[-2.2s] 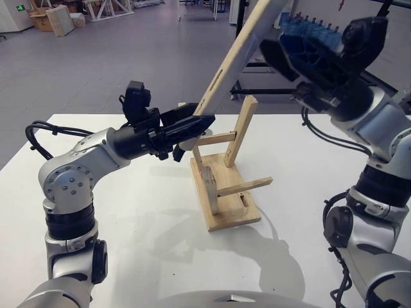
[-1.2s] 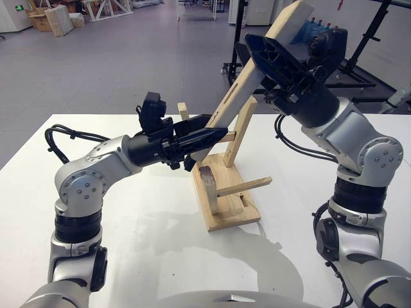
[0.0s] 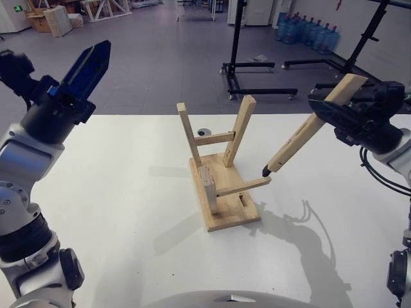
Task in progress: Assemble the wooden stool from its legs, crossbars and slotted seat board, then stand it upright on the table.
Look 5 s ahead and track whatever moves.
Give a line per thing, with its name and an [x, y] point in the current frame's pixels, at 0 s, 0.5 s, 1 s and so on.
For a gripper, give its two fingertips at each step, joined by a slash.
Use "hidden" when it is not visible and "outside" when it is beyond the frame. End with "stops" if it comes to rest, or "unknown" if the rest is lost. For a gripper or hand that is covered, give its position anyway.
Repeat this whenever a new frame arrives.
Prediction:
wooden stool leg: [311, 124] [297, 155] [280, 175] [254, 176] [254, 175] [253, 175] [253, 175] [250, 178] [246, 182] [239, 182] [225, 179]
wooden stool with slotted seat: [223, 171] [223, 171] [221, 171] [205, 166] [205, 166] [204, 166] [204, 166] [203, 166] [202, 166] [199, 165] [194, 162]
left gripper: [106, 42]/[110, 42] [116, 82]/[120, 82] [124, 94]/[132, 94] [133, 98]/[143, 98] [135, 101]/[145, 101] [137, 101]/[148, 103] [138, 101]/[149, 103] [140, 102]/[151, 104] [142, 103]/[153, 105] [143, 97]/[155, 99] [147, 72]/[162, 74]
right gripper: [308, 96]/[309, 101] [295, 129]/[295, 135] [275, 150]/[277, 161] [249, 152]/[247, 166] [248, 151]/[246, 165] [247, 151]/[245, 165] [247, 151]/[245, 166] [242, 156]/[241, 173] [238, 161]/[237, 179] [230, 162]/[227, 180] [217, 160]/[212, 176]

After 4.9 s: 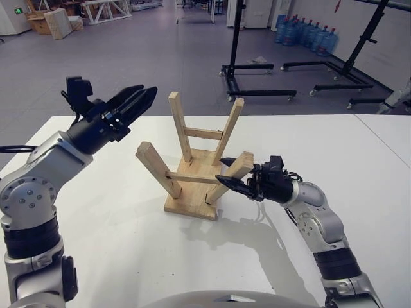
wooden stool leg: [228, 179] [211, 175] [199, 169] [195, 169] [195, 168] [202, 168] [203, 169] [205, 170] [209, 172] [208, 172] [206, 175]
wooden stool with slotted seat: [195, 162] [187, 158] [180, 154] [177, 153] [177, 152] [180, 153] [181, 154] [183, 155] [188, 157] [186, 157] [190, 159]
left gripper: [144, 85]/[157, 88] [173, 53]/[187, 53] [190, 86]/[195, 92] [186, 128]/[186, 144] [157, 113]/[165, 113] [51, 51]/[73, 48] [105, 119]/[124, 120] [135, 128]/[151, 130] [127, 132]/[142, 136] [77, 134]/[96, 142] [148, 139]/[162, 152]
right gripper: [220, 160]/[215, 176] [202, 156]/[196, 171] [190, 151]/[183, 165] [186, 150]/[179, 164] [187, 149]/[180, 163] [193, 151]/[186, 166] [193, 153]/[188, 168] [193, 158]/[186, 176] [208, 166]/[200, 187] [249, 161]/[245, 183] [220, 143]/[216, 168]

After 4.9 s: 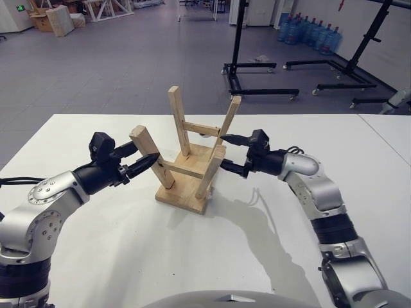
wooden stool leg: [211, 173] [187, 182] [164, 192] [159, 188] [161, 187] [161, 187] [161, 187] [162, 179] [165, 161] [175, 167] [174, 165]
wooden stool with slotted seat: [189, 157] [196, 165] [203, 173] [200, 173] [202, 173] [202, 173] [201, 172] [201, 172] [204, 186] [209, 192] [208, 191]
left gripper: [145, 141]/[160, 154] [158, 131]/[172, 142] [171, 122]/[184, 130] [161, 98]/[171, 109] [100, 204]/[100, 225] [124, 189]/[126, 207] [148, 175]/[152, 190] [164, 154]/[169, 163] [170, 123]/[175, 122] [180, 140]/[185, 140] [166, 167]/[171, 175]
right gripper: [220, 137]/[213, 160] [223, 165]/[227, 201] [227, 192]/[241, 241] [322, 94]/[344, 122] [297, 154]/[302, 175] [277, 156]/[279, 175] [257, 159]/[257, 175] [243, 151]/[240, 160] [236, 128]/[232, 127] [231, 146]/[226, 146] [247, 177]/[244, 187]

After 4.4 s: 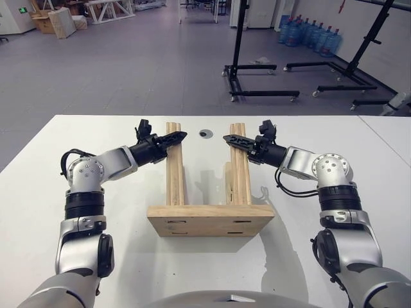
wooden stool leg: [175, 167] [174, 165] [174, 164] [174, 163] [174, 163] [174, 163] [170, 167] hidden [179, 119] hidden hidden
wooden stool with slotted seat: [209, 193] [208, 191] [208, 190] [208, 189] [208, 189] [208, 189] [208, 184] [208, 143] [212, 125] stops
left gripper: [182, 135]/[187, 133] [168, 161]/[174, 168] [154, 188]/[160, 203] [148, 205]/[155, 227] [164, 195]/[173, 228] [168, 198]/[180, 224] [170, 199]/[176, 211] [169, 135]/[174, 132] [173, 105]/[178, 97] [172, 102]/[175, 92] [150, 113]/[152, 103]
right gripper: [227, 139]/[223, 137] [244, 171]/[241, 179] [260, 202]/[258, 220] [270, 218]/[266, 242] [252, 200]/[245, 230] [248, 200]/[240, 223] [248, 195]/[243, 205] [248, 131]/[243, 127] [252, 102]/[251, 92] [252, 100]/[254, 87] [255, 107]/[259, 88]

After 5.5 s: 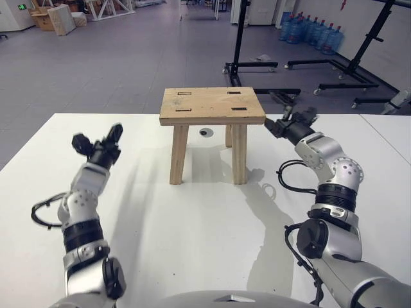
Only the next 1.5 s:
left gripper: [116, 130]/[120, 124] [111, 137]/[122, 132] [106, 144]/[123, 141] [101, 151]/[125, 150]
right gripper: [263, 118]/[271, 93] [261, 129]/[277, 114] [260, 141]/[283, 135] [259, 152]/[289, 155]

